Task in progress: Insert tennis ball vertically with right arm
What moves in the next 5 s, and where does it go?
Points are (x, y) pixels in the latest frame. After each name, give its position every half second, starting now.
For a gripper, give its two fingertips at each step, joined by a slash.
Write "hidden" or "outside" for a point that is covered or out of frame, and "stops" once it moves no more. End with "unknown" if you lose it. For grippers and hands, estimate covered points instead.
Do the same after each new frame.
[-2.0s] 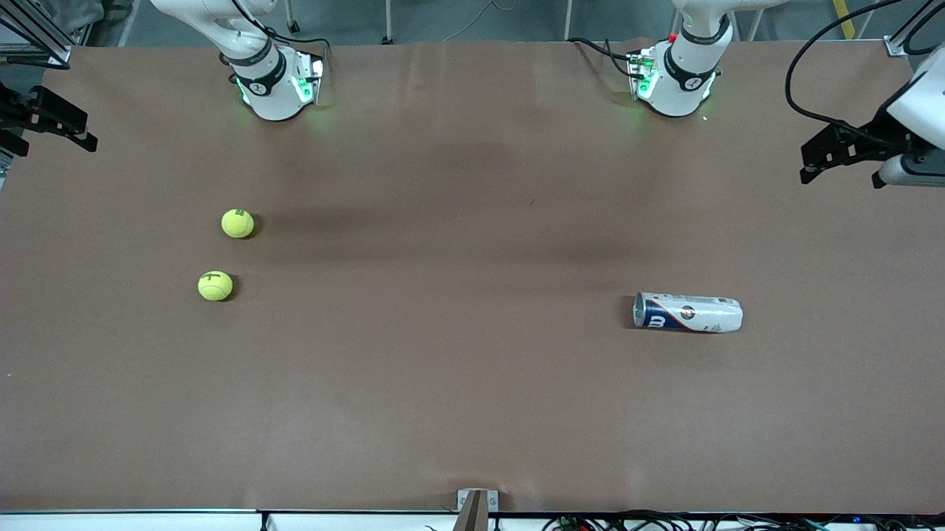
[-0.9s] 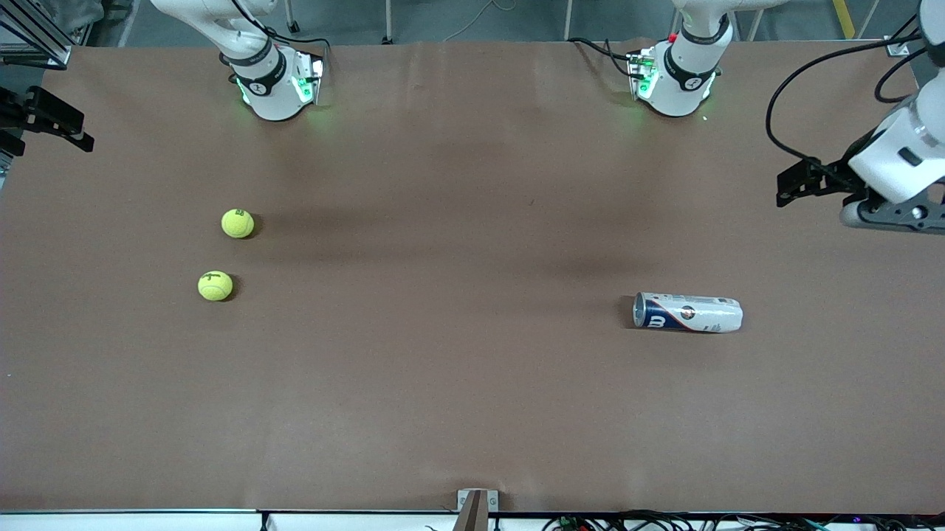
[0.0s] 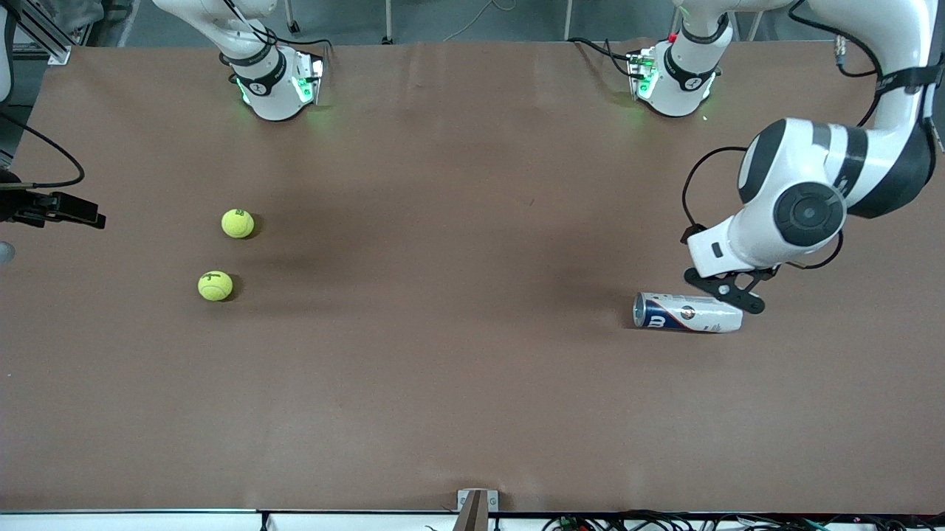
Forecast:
yellow tennis ball: (238, 223) (238, 223) (238, 223) (238, 223) (238, 223) (238, 223) (238, 223) (238, 222) (238, 221) (224, 228) (211, 233)
white and blue tennis ball can: (688, 313) (688, 313) (688, 313) (688, 314) (688, 315) (688, 319) (687, 322) (672, 325) (602, 326) (518, 324) (468, 316)
robot's left gripper: (693, 248)/(739, 269) (690, 251)/(728, 276) (698, 263)/(726, 296) (696, 284)/(716, 321) (692, 292)/(707, 329) (688, 299)/(701, 336) (687, 305)/(697, 338) (682, 313)/(688, 338) (598, 312)/(607, 339) (513, 318)/(523, 345) (461, 317)/(474, 342)
robot's right gripper: (46, 221)/(102, 223) (81, 228)/(132, 229) (119, 225)/(162, 229) (171, 224)/(208, 230) (202, 226)/(238, 232) (213, 225)/(248, 231) (218, 220)/(252, 225) (222, 220)/(253, 225) (227, 217)/(251, 221) (215, 224)/(239, 229) (193, 229)/(219, 238)

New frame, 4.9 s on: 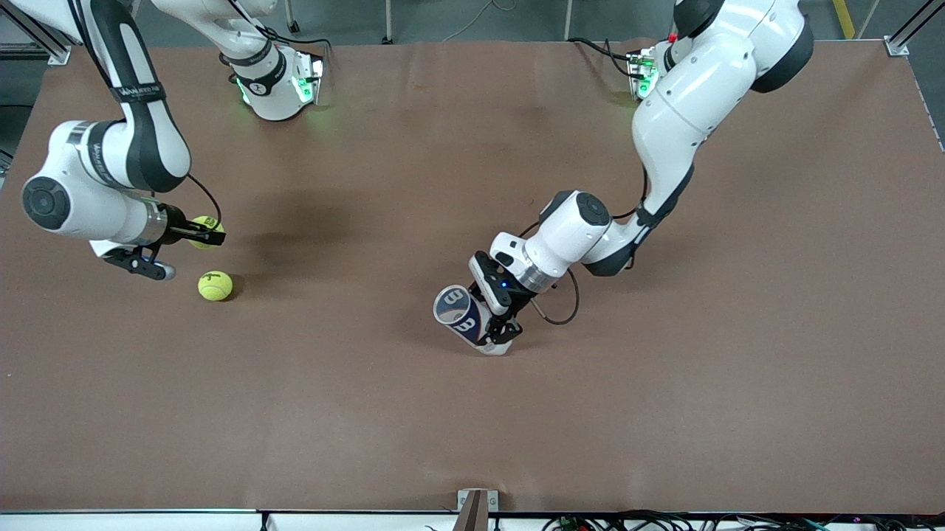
yellow tennis ball: (207, 232) (229, 237) (291, 232) (352, 218) (401, 230) (425, 247) (429, 261) (431, 270) (437, 273) stops
white and blue tennis ball can: (474, 320) (443, 299) (440, 291) (437, 281) stops
robot's left gripper: (467, 318)/(479, 344) (432, 300)/(448, 323) (428, 289)/(446, 313) (425, 278)/(442, 304) stops
robot's right gripper: (196, 227)/(221, 236) (219, 233)/(245, 245) (282, 224)/(306, 242) (343, 205)/(365, 227) (402, 218)/(421, 241) (420, 236)/(439, 259) (420, 251)/(437, 274) (422, 257)/(439, 281) (418, 262)/(443, 297) (398, 277)/(424, 311) (311, 289)/(346, 315)

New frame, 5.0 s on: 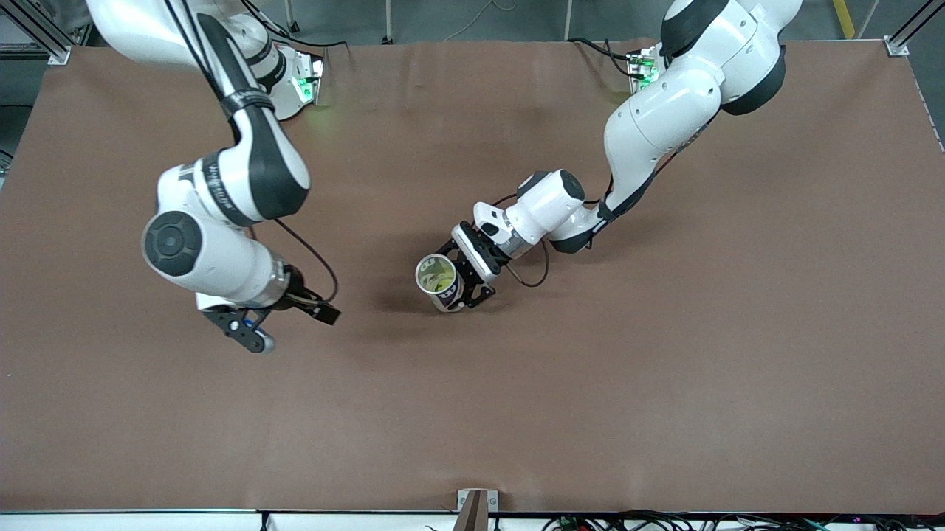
yellow tennis ball: hidden (216, 286) (216, 286) (216, 286) (216, 286) (214, 286) (212, 286) (214, 280) (278, 263) (343, 251) (398, 264)
robot's right gripper: (302, 289)/(337, 314) (217, 275)/(256, 290) (176, 269)/(215, 274) (178, 270)/(215, 276) (189, 281)/(224, 287) (194, 283)/(229, 289) (201, 286)/(225, 290) (198, 279)/(223, 285) (256, 257)/(280, 271) (334, 242)/(356, 263) (393, 252)/(409, 279)

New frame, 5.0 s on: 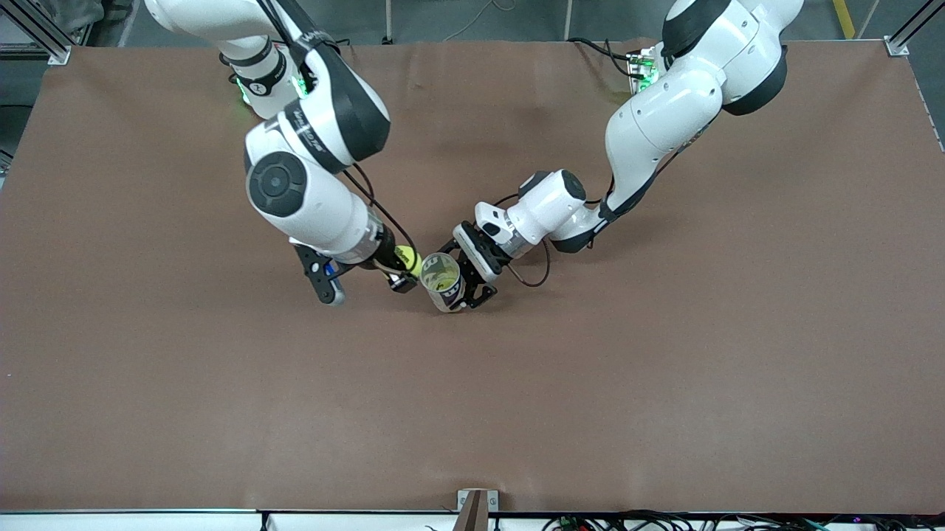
yellow tennis ball: (403, 265) (434, 264) (439, 265) (443, 273) (448, 281) (447, 285) (448, 282) stops
robot's left gripper: (431, 279)/(450, 308) (431, 279)/(450, 308) (432, 280)/(450, 308) (435, 283)/(454, 312) (436, 284)/(455, 313) (436, 285)/(455, 313) (435, 278)/(457, 311) (452, 264)/(472, 296) (484, 271)/(505, 303) (538, 281)/(566, 312) (613, 291)/(653, 320)
robot's right gripper: (398, 253)/(413, 280) (428, 251)/(442, 279) (432, 253)/(446, 279) (434, 255)/(450, 288) (430, 259)/(449, 299) (376, 276)/(404, 311) (281, 273)/(321, 296) (182, 261)/(229, 271) (105, 242)/(158, 244) (57, 218)/(116, 217) (39, 220)/(101, 219)

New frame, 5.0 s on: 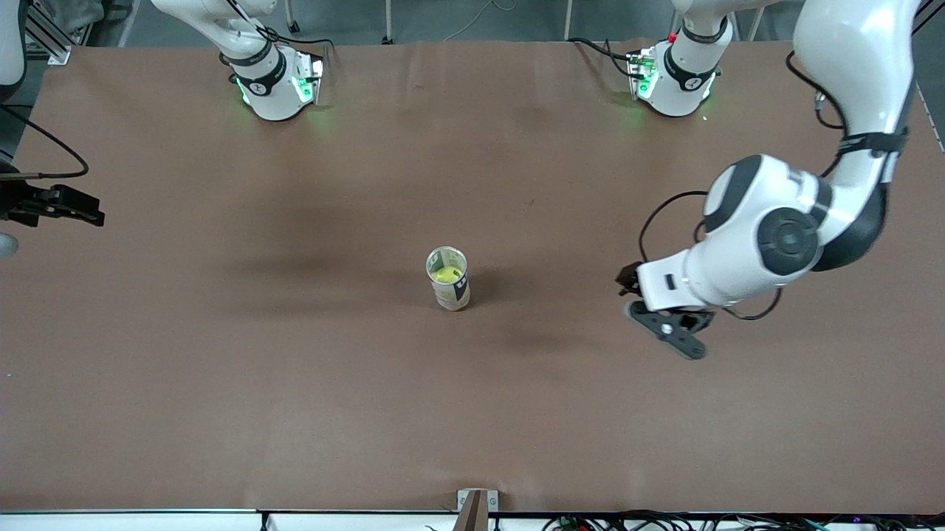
robot's left gripper: (621, 293)/(663, 321) (707, 277)/(760, 295) (788, 258)/(853, 268) (831, 207)/(900, 210) (822, 183)/(889, 188) (816, 181)/(883, 186) (803, 181)/(870, 188) (789, 188)/(853, 192) (787, 190)/(851, 189) (790, 190)/(853, 189) (798, 191)/(861, 188)
robot's right gripper: (39, 221)/(101, 220) (56, 218)/(114, 215) (60, 210)/(116, 208) (58, 199)/(117, 195) (58, 188)/(117, 184) (55, 178)/(114, 174) (47, 166)/(108, 161) (36, 152)/(100, 148) stops

